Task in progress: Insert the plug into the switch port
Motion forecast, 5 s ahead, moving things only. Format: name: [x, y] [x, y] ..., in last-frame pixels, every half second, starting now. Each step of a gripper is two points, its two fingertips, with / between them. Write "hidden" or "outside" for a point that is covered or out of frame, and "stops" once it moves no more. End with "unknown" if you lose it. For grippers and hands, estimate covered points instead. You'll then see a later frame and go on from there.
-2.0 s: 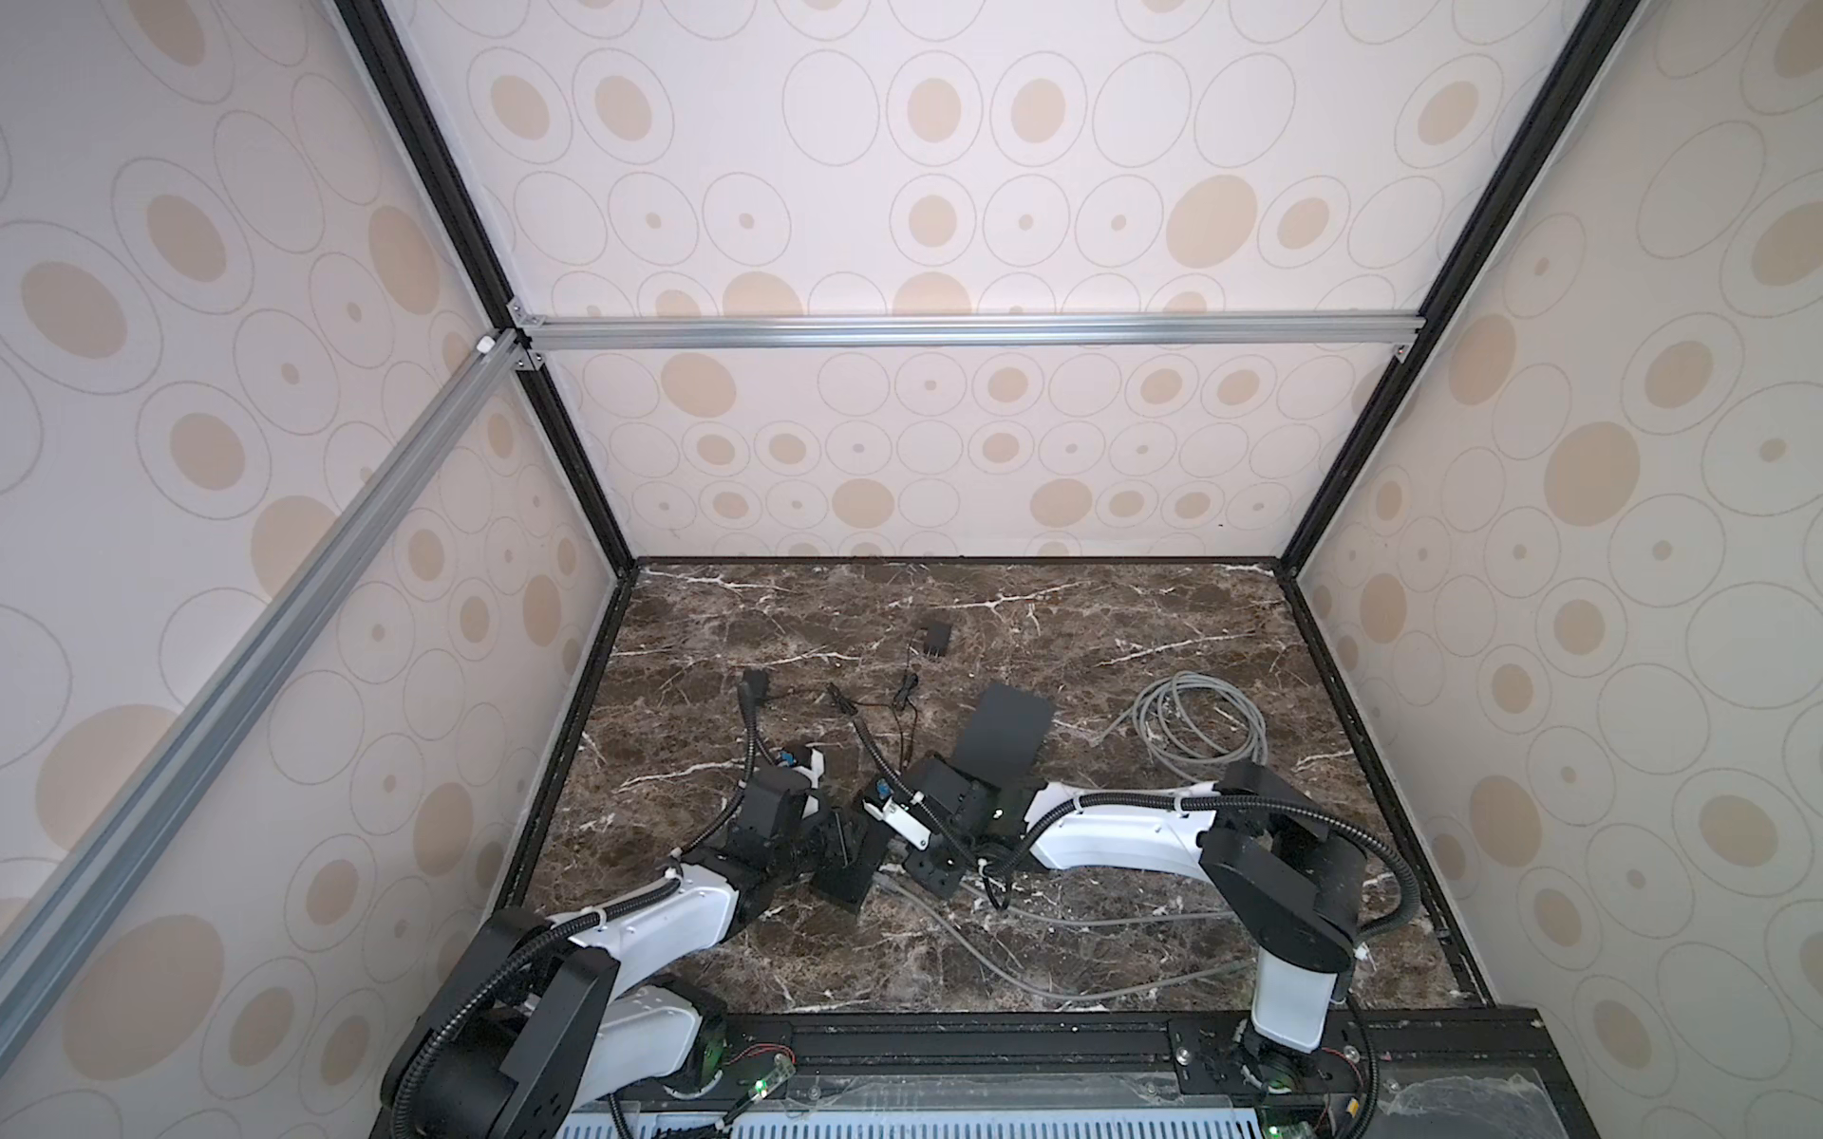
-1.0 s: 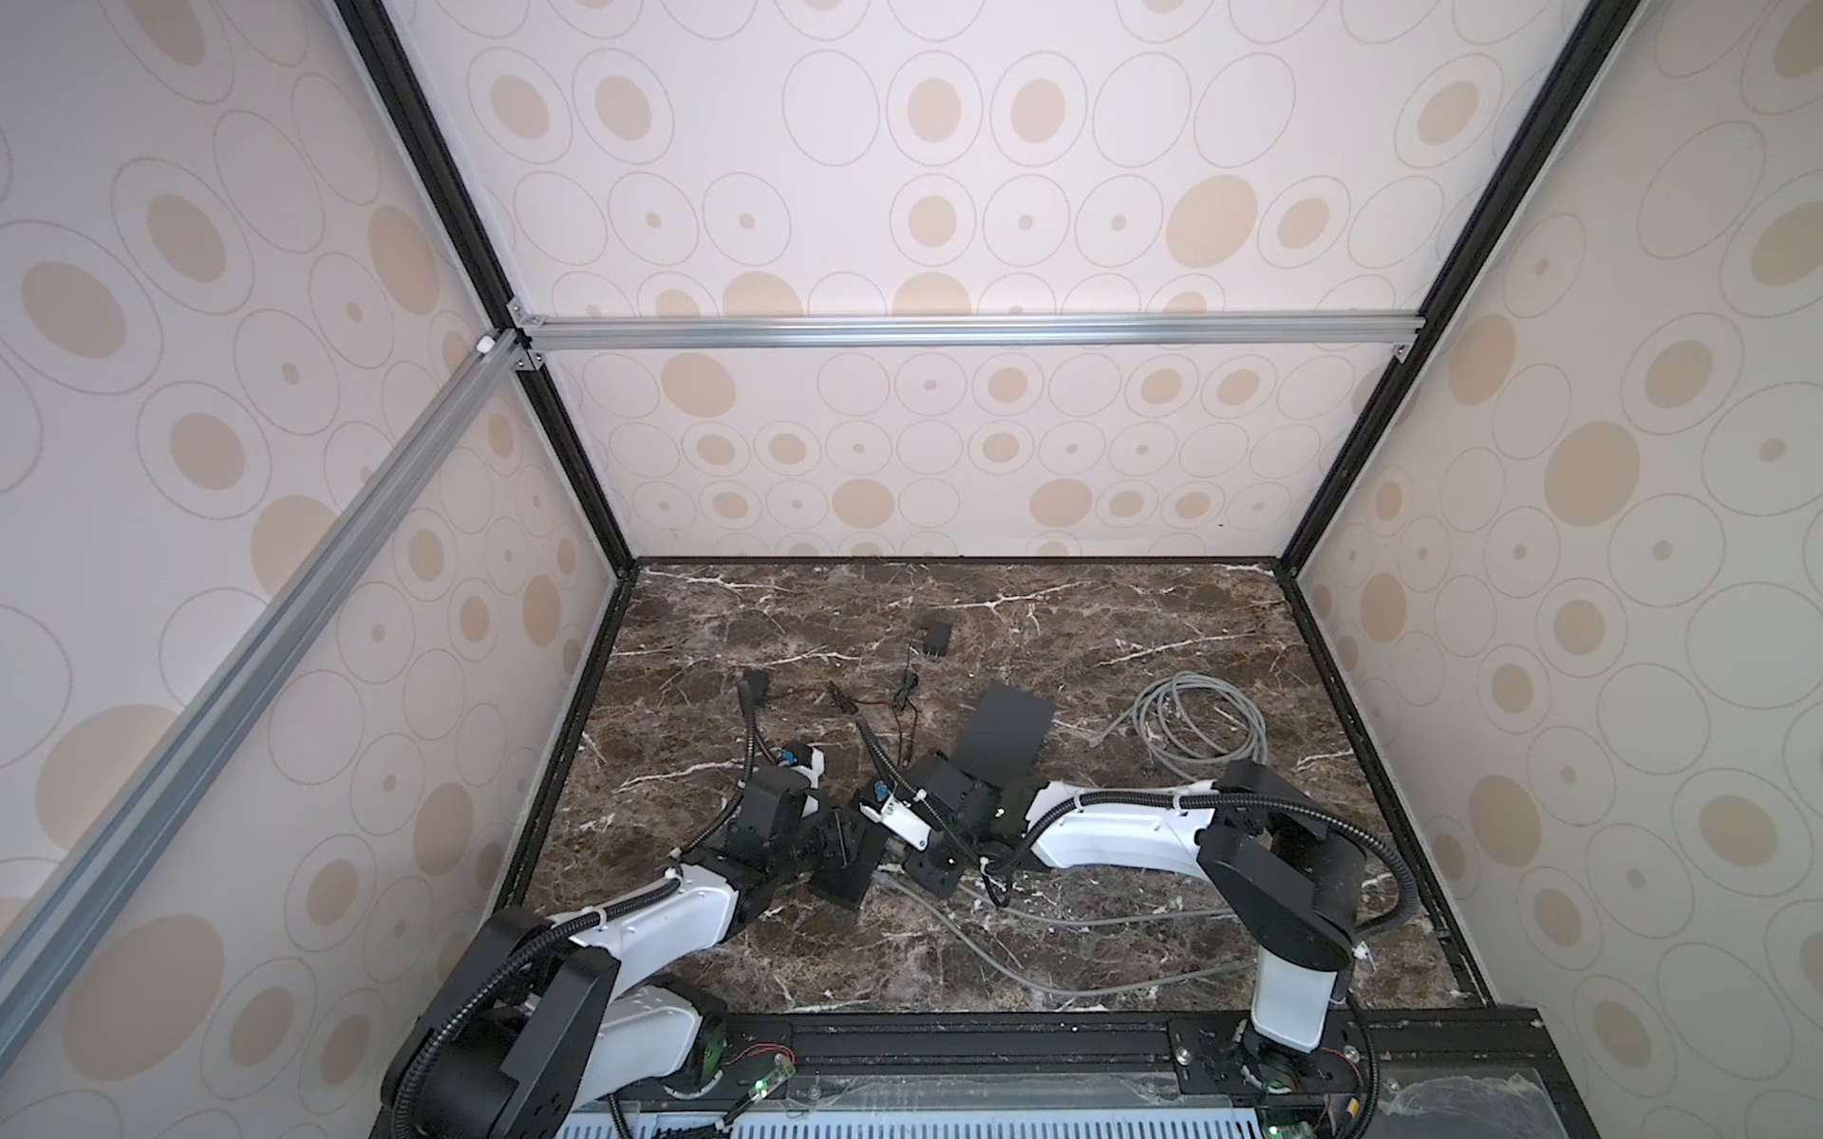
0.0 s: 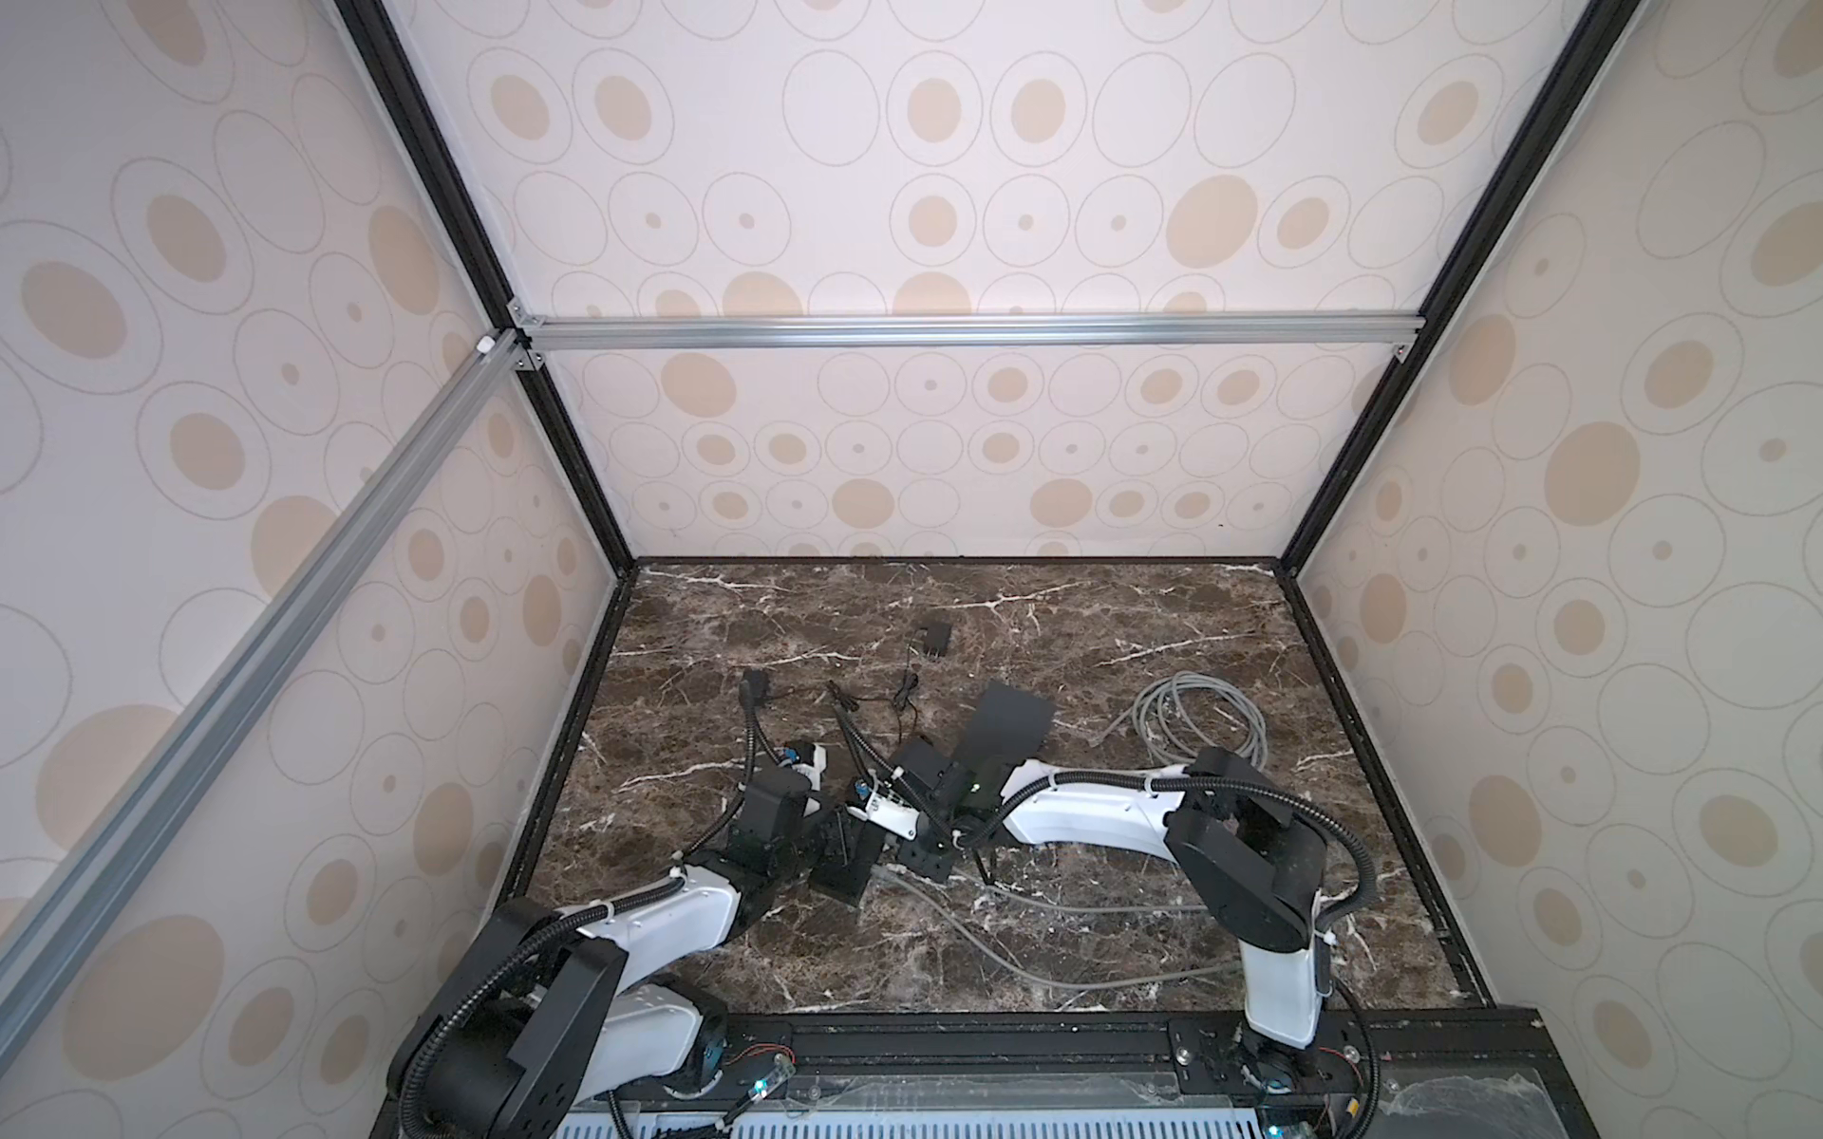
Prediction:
right gripper: [894, 868]/[906, 854] [896, 864]/[907, 850] [896, 859]/[907, 844] [894, 855]/[906, 841] [897, 852]/[908, 838] [907, 856]/[919, 841] [916, 863]/[928, 849] [910, 880]/[923, 866] [904, 896]/[918, 882] [914, 911]/[929, 897] [922, 916]/[938, 900]

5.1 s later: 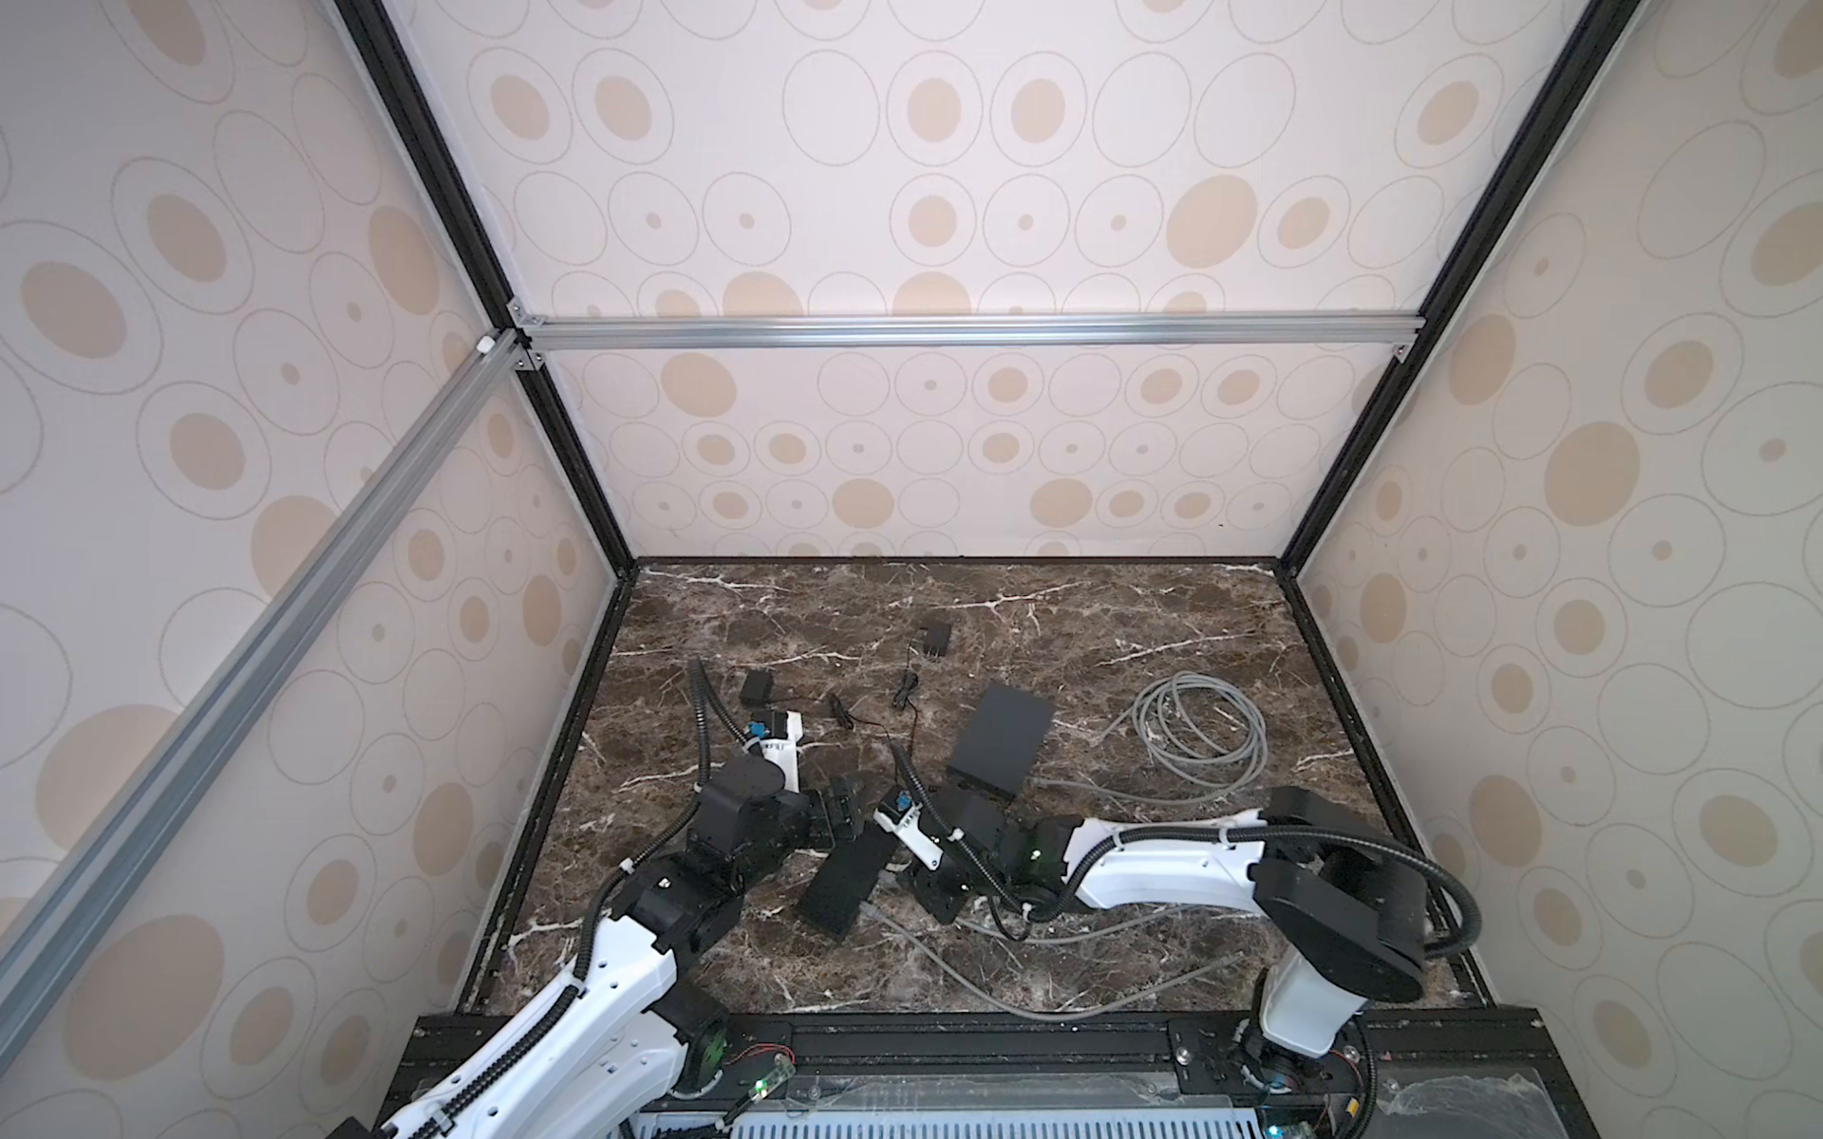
left gripper: [852, 794]/[857, 831] [861, 810]/[865, 846] [863, 814]/[866, 851] [860, 820]/[863, 857] [866, 814]/[869, 851] [873, 777]/[876, 810] [883, 743]/[886, 775] [905, 707]/[905, 741] [939, 660]/[932, 700] [944, 644]/[934, 685] [922, 674]/[913, 711]
right gripper: [923, 917]/[940, 900] [948, 988]/[977, 985] [957, 1028]/[994, 1039] [968, 985]/[1003, 1005] [1011, 940]/[1045, 962] [1059, 881]/[1072, 863] [1090, 847]/[1090, 804] [1087, 846]/[1085, 804] [1070, 841]/[1064, 800] [1047, 854]/[1037, 813] [1029, 883]/[1017, 841]

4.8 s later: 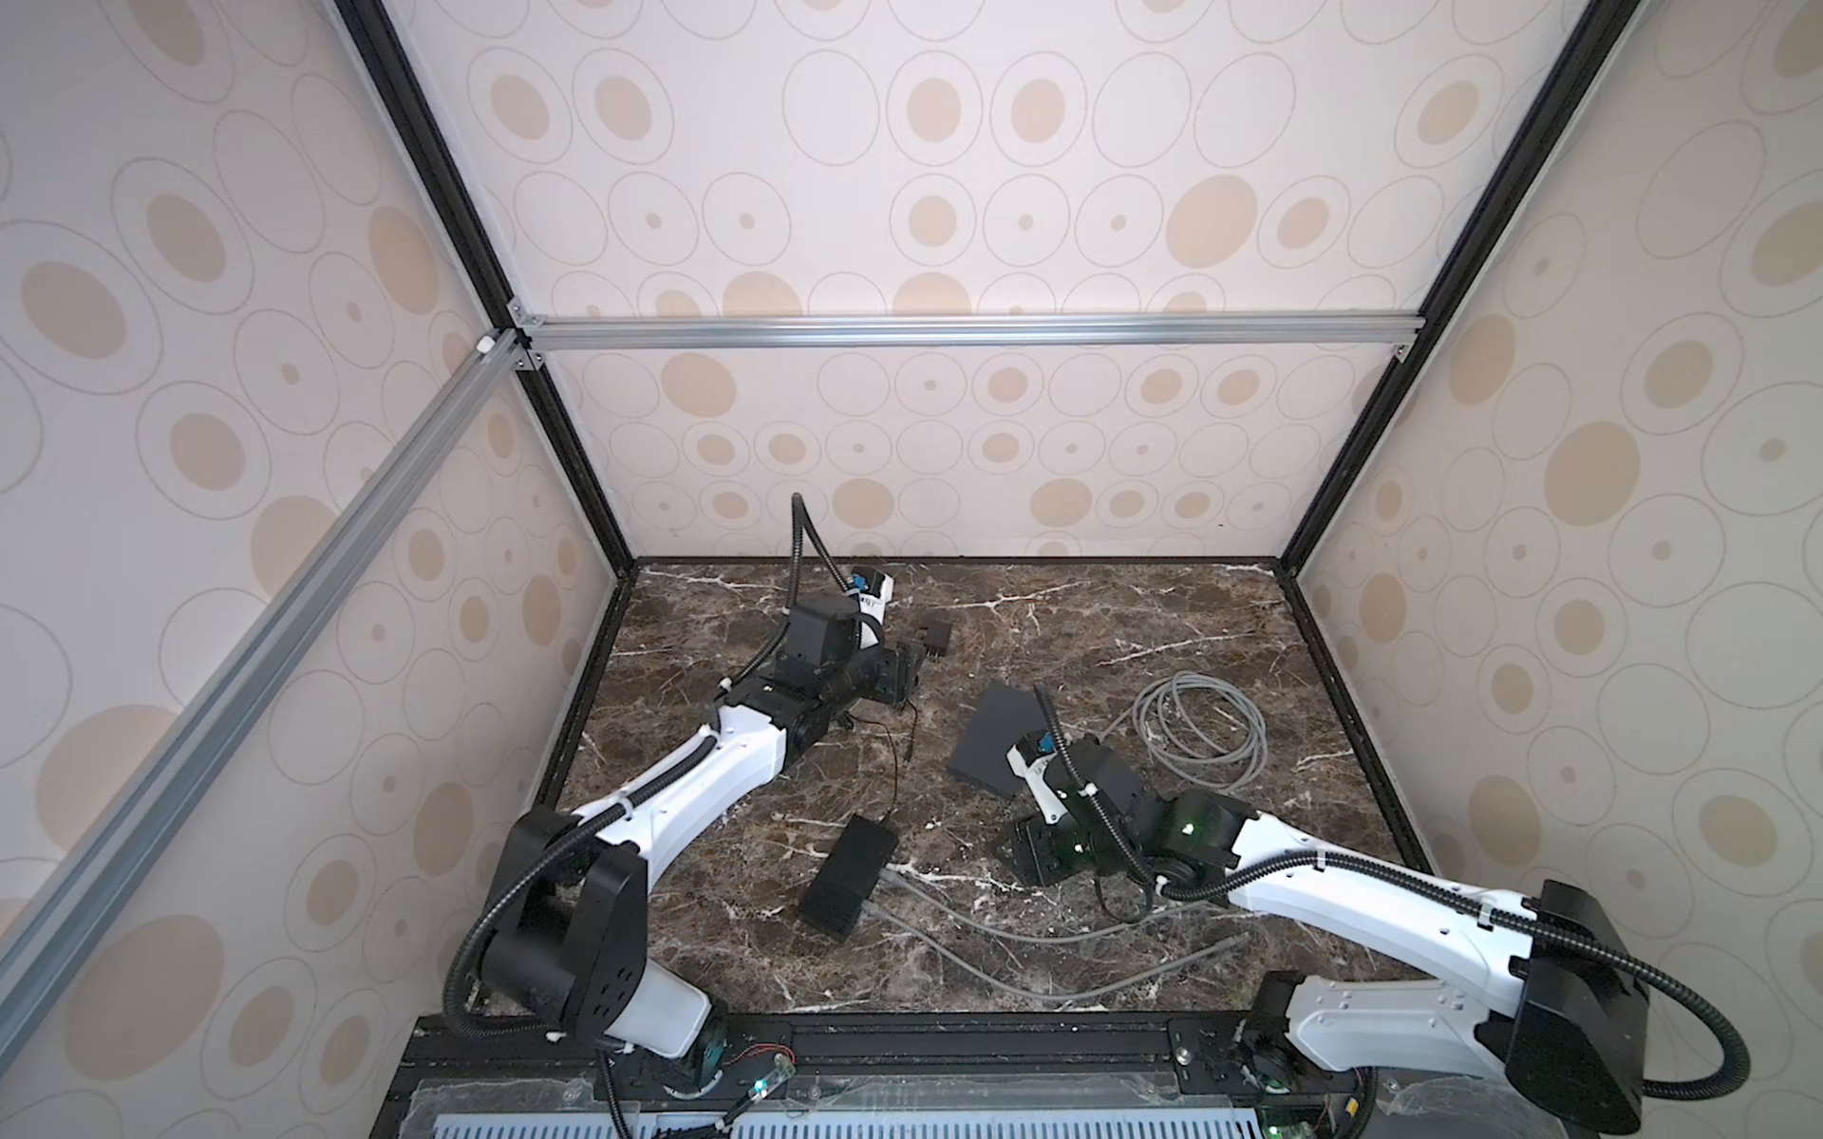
left gripper: [920, 661]/[911, 700] [926, 695]/[914, 726] [926, 703]/[911, 738] [889, 686]/[878, 720] [859, 670]/[851, 704] [852, 663]/[849, 695] [855, 664]/[852, 698] [859, 667]/[857, 700] [863, 668]/[860, 700] stops
right gripper: [1028, 880]/[1017, 837] [1031, 888]/[1017, 846] [1040, 897]/[1025, 854] [961, 826]/[948, 789] [896, 763]/[893, 739] [889, 741]/[921, 747] [889, 744]/[923, 749] [894, 751]/[921, 754] [911, 750]/[930, 753] [931, 742]/[949, 747] [952, 733]/[967, 736]

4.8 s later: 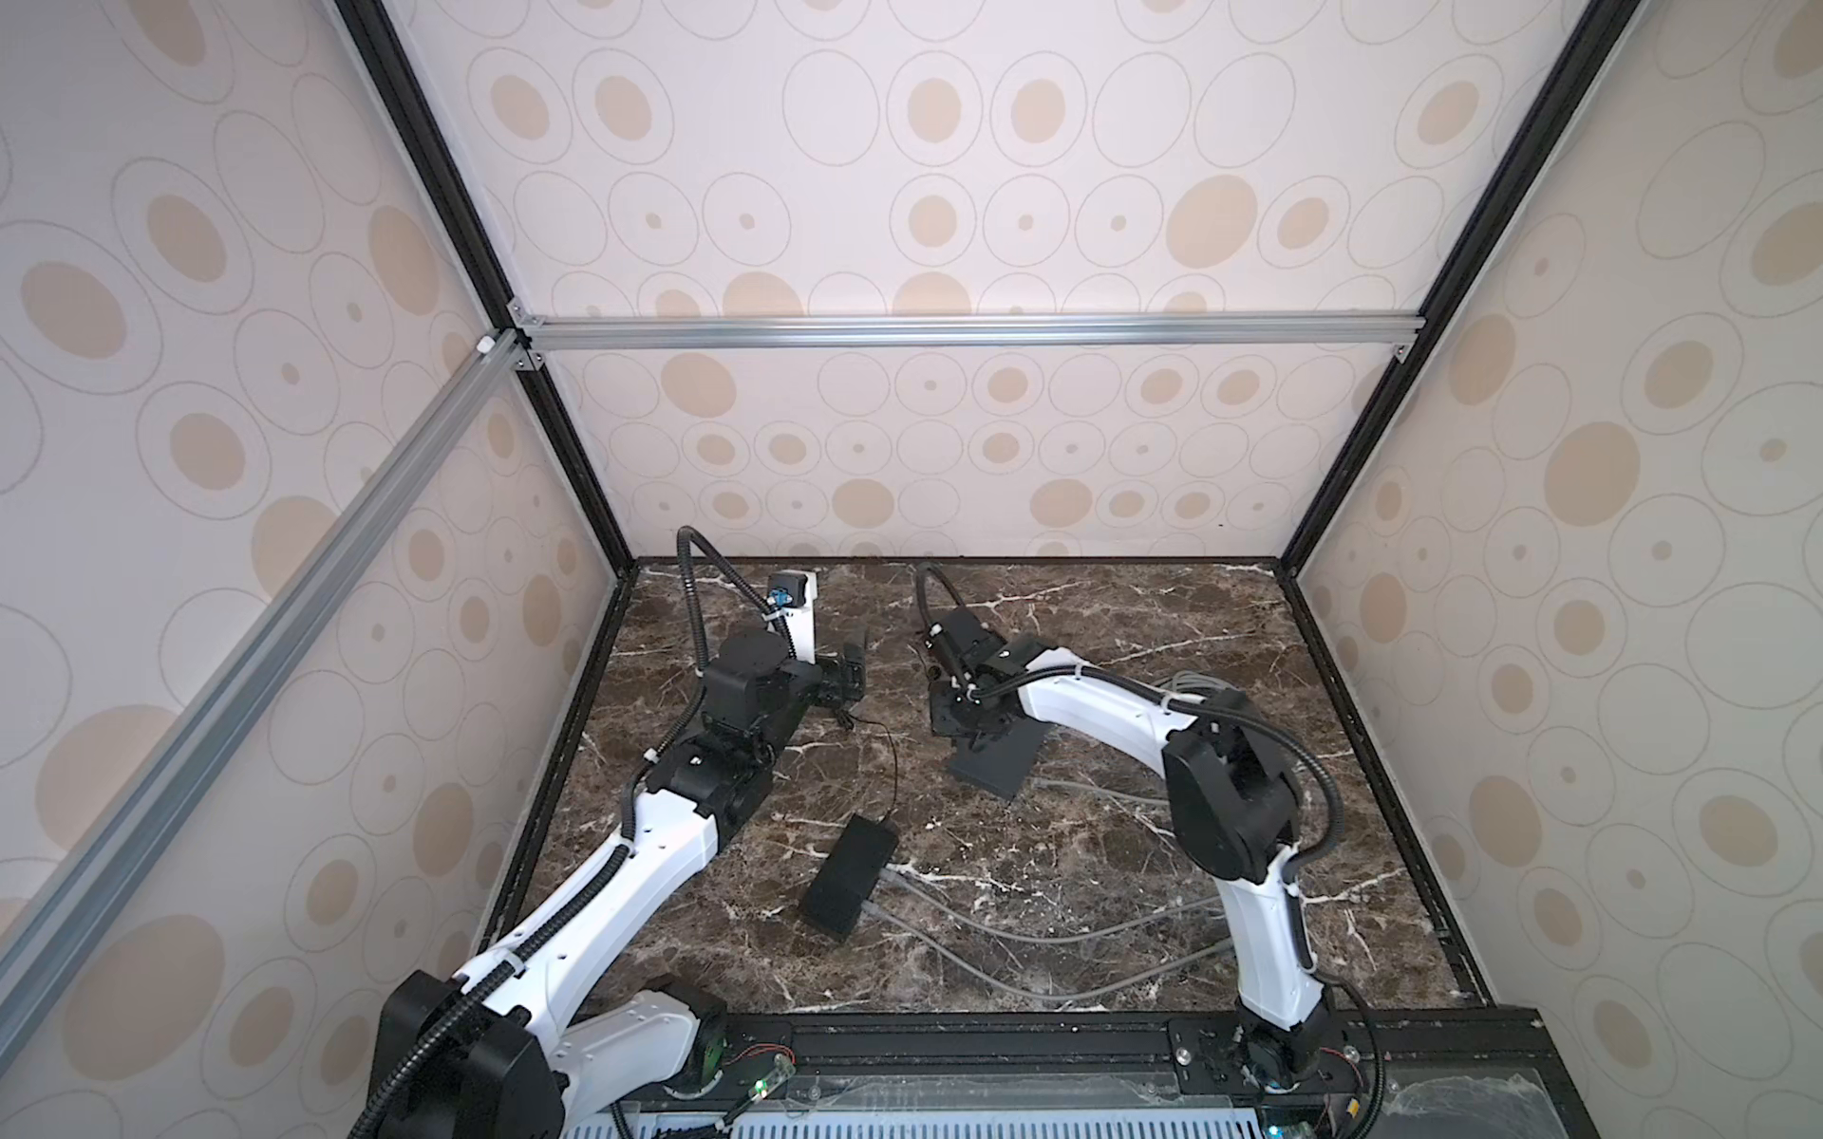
left gripper: [863, 666]/[860, 698] [896, 682]/[889, 714] [929, 699]/[917, 730] [963, 715]/[946, 746] stops
right gripper: [943, 738]/[960, 743] [966, 727]/[977, 725] [988, 717]/[994, 707] [1011, 706]/[1011, 689] [1011, 709]/[1011, 692] [1011, 712]/[1011, 695] [1008, 712]/[1008, 695] [1044, 755]/[1032, 726] [1023, 767]/[1014, 743] [996, 760]/[991, 740] [974, 746]/[971, 726]

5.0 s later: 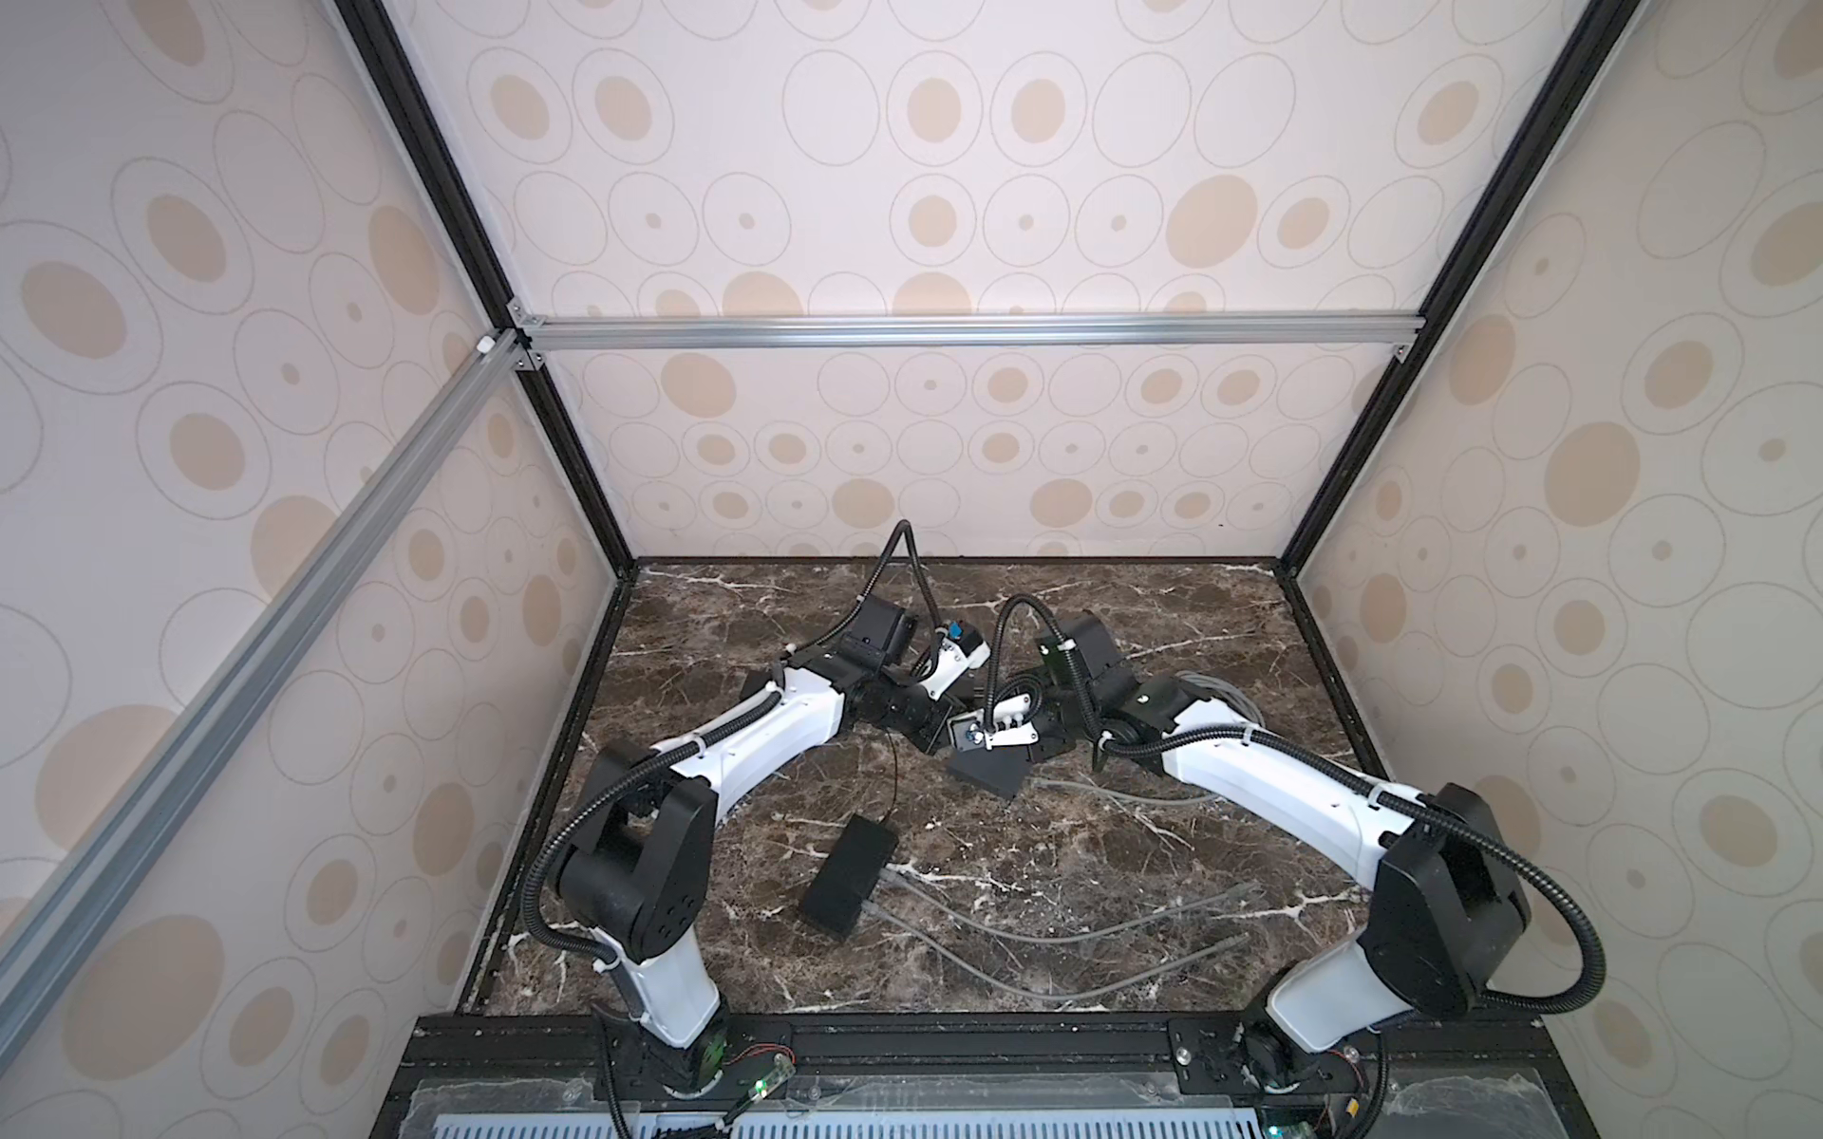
right gripper: [974, 746]/[971, 726] [970, 746]/[967, 726] [973, 748]/[970, 728] [981, 751]/[978, 731] [983, 748]/[980, 728] [983, 746]/[980, 726] [985, 743]/[982, 723] [994, 725]/[994, 705] [1039, 676]/[1039, 656] [1063, 665]/[1057, 644] [1068, 708]/[1059, 686]

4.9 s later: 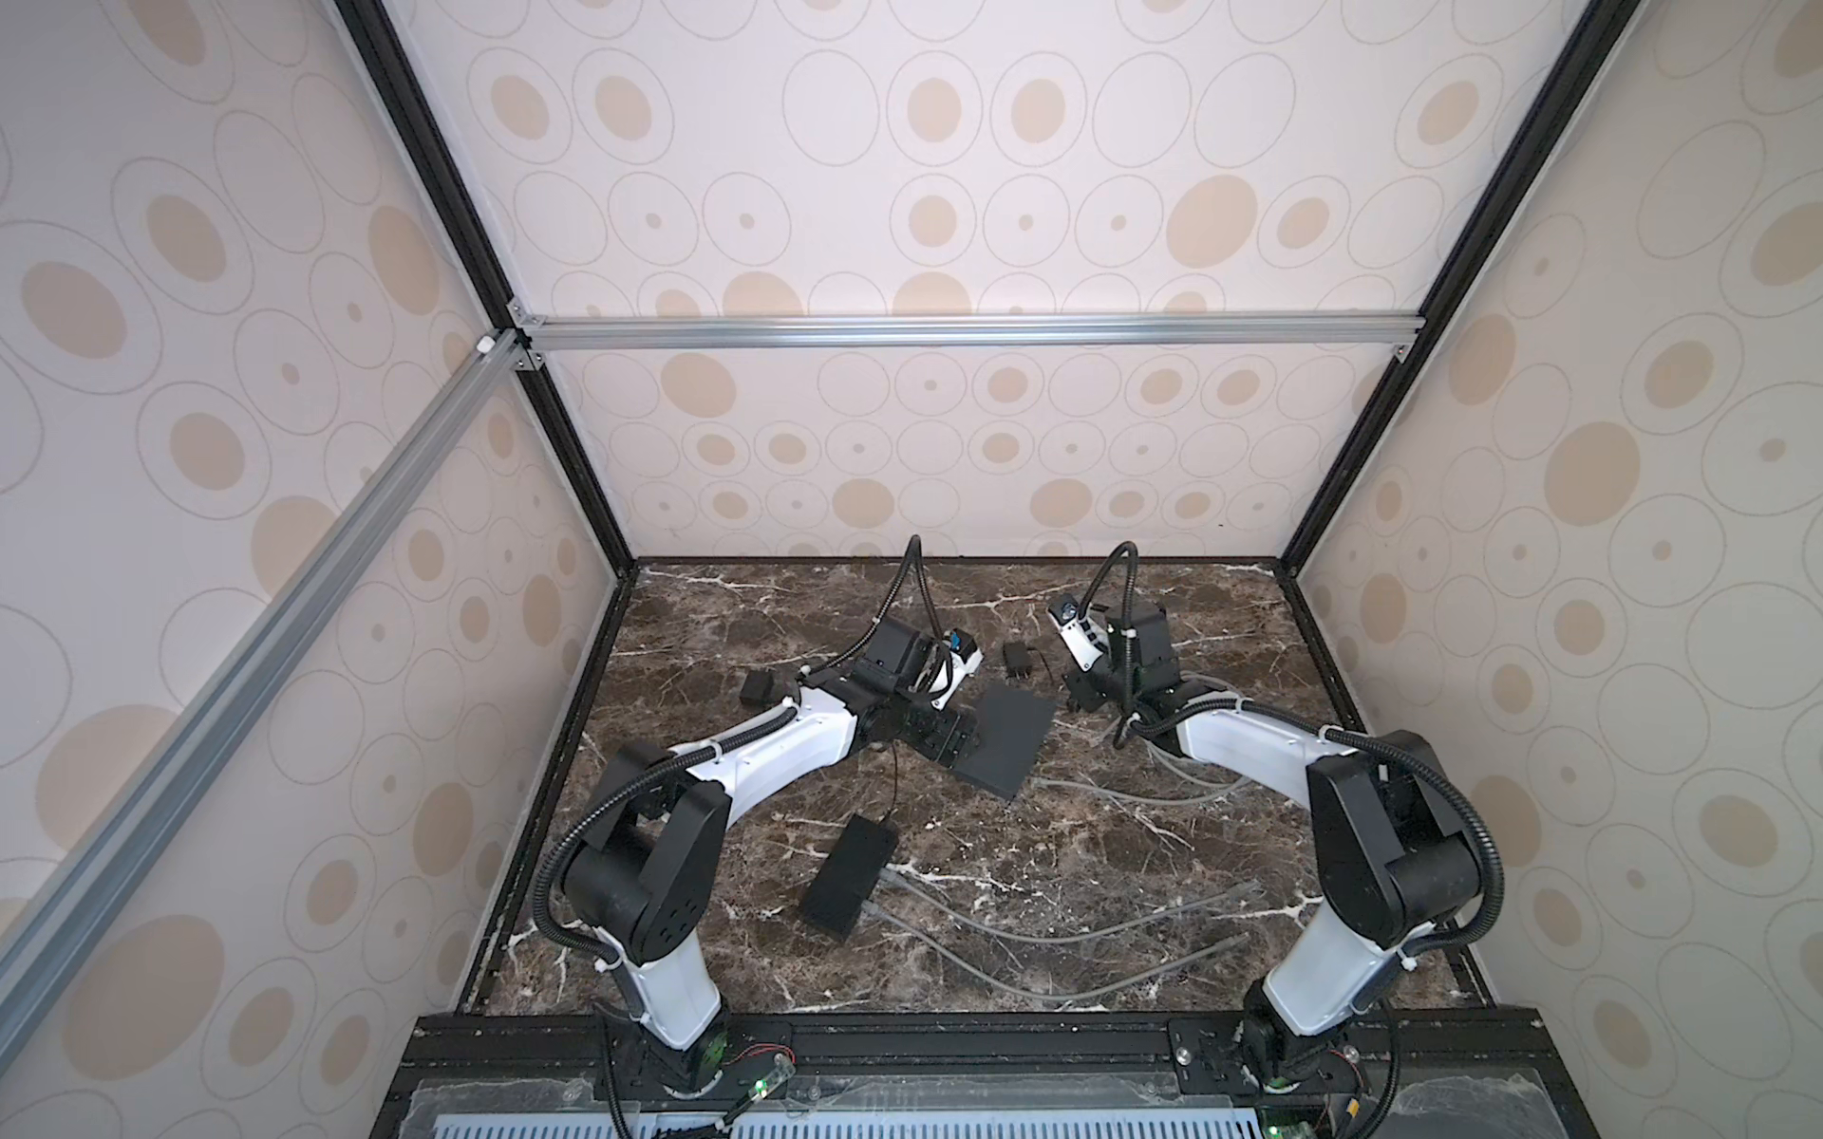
wide dark grey network switch: [1000, 738] [1000, 738] [997, 742] [991, 756] [986, 766] [996, 773] [1023, 791] stops
black power adapter with cord: [1008, 663] [1023, 669] [1041, 683] [1060, 702] [1059, 687] [1047, 668] [1043, 678] [1025, 688] [1004, 696] [974, 720] [980, 712]
left gripper: [971, 732]/[951, 763] [957, 696]/[937, 731] [938, 669]/[921, 707] [925, 674]/[911, 711] [938, 714]/[922, 743] [963, 753]/[945, 780] [991, 778]/[972, 806] [983, 762]/[961, 793] [965, 736]/[941, 771] [929, 718]/[911, 752] [960, 718]/[937, 752]
right gripper: [1071, 709]/[1062, 686] [1057, 704]/[1043, 684] [1054, 707]/[1038, 691] [1066, 718]/[1052, 703] [1062, 697]/[1050, 682] [1047, 670]/[1039, 653] [1046, 679]/[1037, 662] [1023, 687]/[1017, 670] [996, 694]/[992, 677] [966, 709]/[963, 692] [974, 712]/[971, 695]

